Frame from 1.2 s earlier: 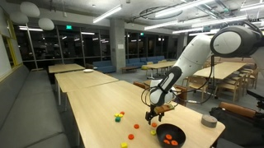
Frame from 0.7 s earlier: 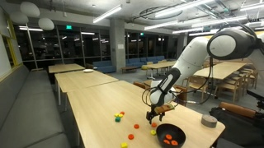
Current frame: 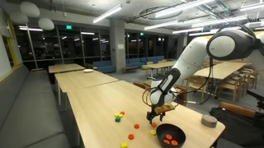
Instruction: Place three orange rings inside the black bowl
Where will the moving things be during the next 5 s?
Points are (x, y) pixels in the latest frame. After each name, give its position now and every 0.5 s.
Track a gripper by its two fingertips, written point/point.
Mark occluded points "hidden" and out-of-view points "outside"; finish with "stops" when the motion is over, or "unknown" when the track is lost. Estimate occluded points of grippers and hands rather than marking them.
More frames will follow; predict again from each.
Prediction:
orange ring: (154, 125) (154, 125) (154, 125) (154, 125) (154, 125) (154, 125) (154, 124) (155, 124) (155, 123) (155, 118) (163, 114)
gripper: (161, 121)/(151, 124) (160, 121)/(151, 124) (160, 122)/(151, 125) (161, 122)/(151, 125) (161, 121)/(152, 124) (162, 122)/(152, 125) (161, 123)/(151, 126) (159, 124)/(152, 126) (157, 124)/(153, 125) (157, 117)/(153, 119) (165, 114)/(161, 116)

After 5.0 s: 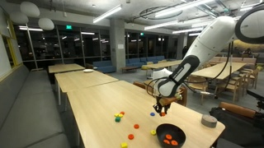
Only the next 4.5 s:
orange ring: (163, 114) (174, 118) (179, 123) (179, 127) (174, 133) (171, 143) stops
gripper: (165, 114)/(161, 116) (177, 117)/(172, 119) (182, 122)/(177, 124) (183, 127)/(177, 129) (178, 128)/(169, 129) (176, 121)/(162, 122) (173, 106)/(161, 105) (185, 94)/(172, 94) (198, 84)/(187, 85) (206, 79)/(196, 79)

